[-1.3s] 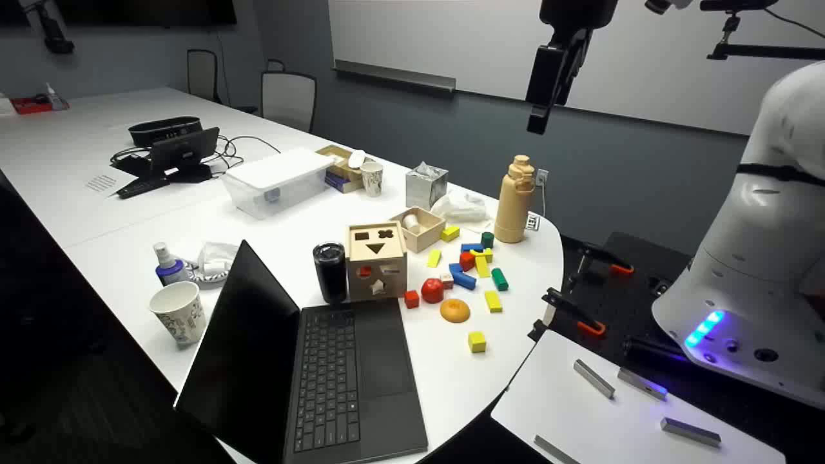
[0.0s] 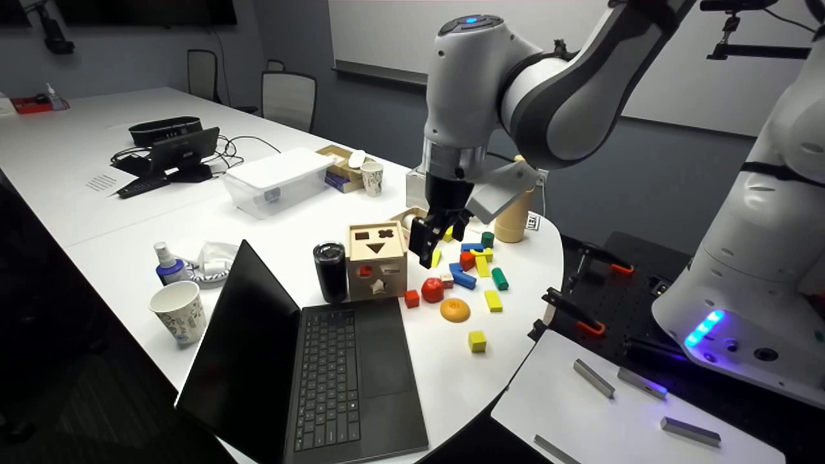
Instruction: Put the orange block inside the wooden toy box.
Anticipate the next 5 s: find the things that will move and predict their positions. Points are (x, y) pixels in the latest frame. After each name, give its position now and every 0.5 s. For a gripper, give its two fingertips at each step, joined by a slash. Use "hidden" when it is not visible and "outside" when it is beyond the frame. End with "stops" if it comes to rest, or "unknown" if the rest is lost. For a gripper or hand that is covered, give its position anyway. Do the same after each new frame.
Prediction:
small orange cube block: (411, 299) (411, 299) (411, 299) hidden hidden hidden hidden (410, 299) (406, 300) (406, 302) (401, 283)
gripper: (453, 240)/(425, 264) (427, 270)/(396, 292) (415, 297)/(384, 316) (425, 305)/(392, 324) (433, 300)/(399, 317) (429, 292)/(396, 304) (424, 293)/(390, 304) (415, 297)/(392, 304) (411, 298)/(398, 302) (414, 302)/(400, 307) (403, 284)/(389, 290)

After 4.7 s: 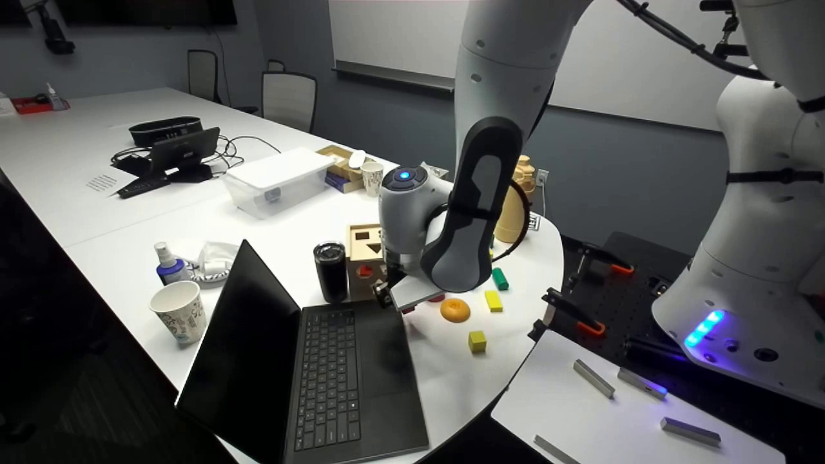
small orange cube block: (406, 304) (396, 264) (386, 225) (376, 210) (367, 213) (364, 218) (362, 224) (361, 230) (362, 231) (363, 232) hidden
gripper: (412, 302)/(398, 308) (395, 256)/(380, 262) (389, 211)/(375, 216) (379, 207)/(365, 211) (370, 212)/(357, 215) (369, 220)/(356, 223) (364, 228)/(351, 230) (366, 231)/(353, 233) (367, 231)/(354, 233) (370, 234)/(356, 235) (375, 232)/(351, 234)

